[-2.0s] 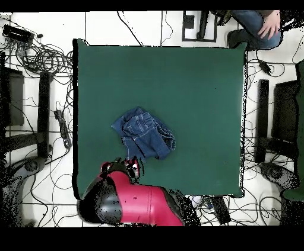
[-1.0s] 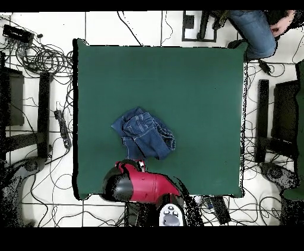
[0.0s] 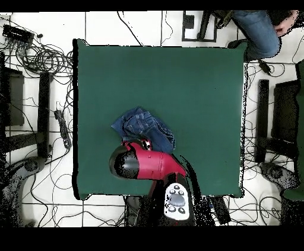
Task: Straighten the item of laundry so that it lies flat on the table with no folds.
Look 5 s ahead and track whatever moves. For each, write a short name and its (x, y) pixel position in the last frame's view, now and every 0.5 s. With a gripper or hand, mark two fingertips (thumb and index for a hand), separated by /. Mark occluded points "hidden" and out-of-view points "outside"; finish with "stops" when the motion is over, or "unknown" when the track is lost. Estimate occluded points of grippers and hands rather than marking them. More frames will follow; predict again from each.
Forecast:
human hand: (275, 28)/(276, 36) (275, 31)/(276, 38) (277, 29)/(280, 36) (279, 28)/(282, 35) (279, 27)/(283, 33) (278, 24)/(281, 30) (263, 13)/(266, 18) outside outside outside outside
gripper: (136, 140)/(146, 140) (136, 138)/(146, 137) (136, 129)/(146, 129) (138, 123)/(147, 122) (141, 124)/(151, 123) (150, 123)/(160, 122) (157, 117)/(167, 117) (156, 120)/(166, 120) (149, 127)/(158, 126) (149, 130)/(158, 129) (149, 131)/(158, 130)

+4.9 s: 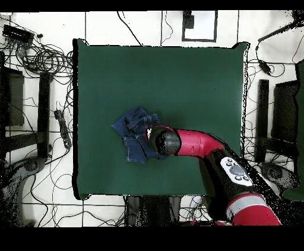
gripper: (150, 130)/(159, 130) (148, 129)/(157, 128) (145, 130)/(154, 128) (135, 142)/(145, 141) (138, 142)/(148, 140) (141, 142)/(150, 141) (142, 140)/(152, 139) (145, 134)/(155, 132) (153, 129)/(163, 128) (163, 130)/(173, 129) (166, 134)/(175, 134)

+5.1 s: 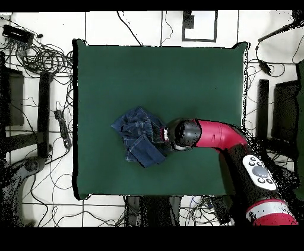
blue denim jeans: (142, 136) (142, 136) (142, 136) (141, 136) (141, 136) (141, 137) (140, 137) (140, 138) (140, 138) (138, 138) (137, 141)
gripper: (165, 135)/(174, 134) (161, 135)/(170, 135) (157, 135)/(166, 135) (156, 134)/(165, 134) (155, 134)/(164, 134) (152, 137)/(161, 135) (148, 141)/(157, 140) (152, 141)/(153, 141) (153, 140)/(153, 140) (160, 138)/(160, 138) (154, 140)/(154, 140)

